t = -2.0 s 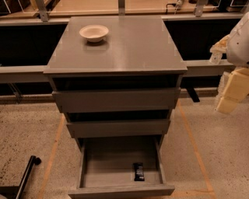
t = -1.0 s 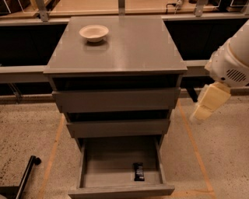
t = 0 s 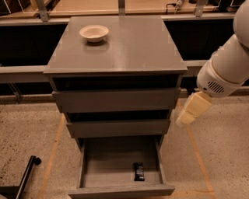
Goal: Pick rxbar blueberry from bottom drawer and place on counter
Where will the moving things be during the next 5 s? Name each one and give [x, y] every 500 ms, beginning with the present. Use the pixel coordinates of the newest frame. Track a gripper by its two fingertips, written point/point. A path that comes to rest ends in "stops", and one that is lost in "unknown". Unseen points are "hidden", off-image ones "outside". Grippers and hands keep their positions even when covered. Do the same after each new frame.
robot gripper: [179, 124]/[208, 85] [167, 125]/[198, 96] [154, 125]/[187, 105] [149, 127]/[181, 111] [149, 127]/[181, 111] [142, 133]/[173, 120] [135, 139]/[165, 131] [132, 139]/[163, 132] [125, 140]/[158, 136] [123, 142]/[155, 141] [123, 143]/[154, 145]

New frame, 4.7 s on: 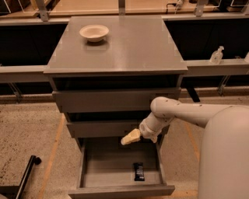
robot gripper: [122, 143]/[154, 142] [123, 143]/[154, 147] [124, 143]/[154, 151] [123, 144]/[152, 153] [123, 145]/[151, 155] [122, 147]/[150, 158] [122, 150]/[148, 162] [123, 154]/[147, 165] [122, 155]/[148, 167] [121, 157]/[147, 168] [121, 159]/[147, 170]

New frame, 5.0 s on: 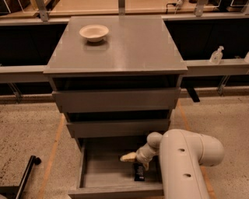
dark blue rxbar blueberry bar: [139, 172] [139, 172] [139, 172] [139, 172] [137, 171] [131, 168] [126, 166] stops
robot gripper: [121, 159]/[147, 170] [122, 161]/[147, 172] [123, 162]/[147, 175] [122, 163]/[146, 175] [123, 166]/[143, 176] [127, 170]/[136, 175] [128, 173]/[131, 175] [129, 175]/[131, 176] [126, 171]/[131, 174] [122, 164]/[131, 169] [117, 160]/[133, 167]

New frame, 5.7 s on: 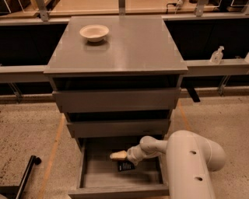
dark blue rxbar blueberry bar: [126, 166] [126, 166] [126, 166] [125, 165] [120, 165] [116, 164] stops
robot gripper: [110, 157]/[136, 165] [110, 159]/[135, 168] [110, 160]/[136, 168] [112, 161]/[134, 168] [115, 163]/[129, 168] [116, 165]/[124, 168] stops

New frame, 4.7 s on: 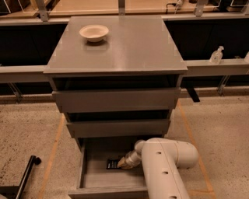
dark blue rxbar blueberry bar: [116, 164] [116, 164] [116, 164] [116, 164] [116, 164] [119, 165] [122, 166] stops
robot gripper: [118, 166]/[122, 168] [118, 166]/[122, 168] [118, 166]/[122, 168] [118, 166]/[122, 168] [118, 166]/[122, 168] [111, 163]/[127, 167] [105, 159]/[132, 166] [102, 162]/[131, 169] [102, 163]/[131, 170] [103, 161]/[132, 168] [105, 159]/[133, 166]

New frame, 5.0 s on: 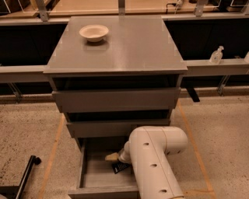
dark blue rxbar blueberry bar: [122, 166] [122, 166] [121, 166] [97, 173] stops
robot gripper: [105, 159]/[133, 166] [109, 159]/[131, 165] [113, 160]/[125, 164] [115, 161]/[119, 163] [116, 162]/[119, 163] [117, 163]/[120, 164] [118, 163]/[121, 164] [112, 161]/[126, 165] [107, 158]/[132, 165] stops

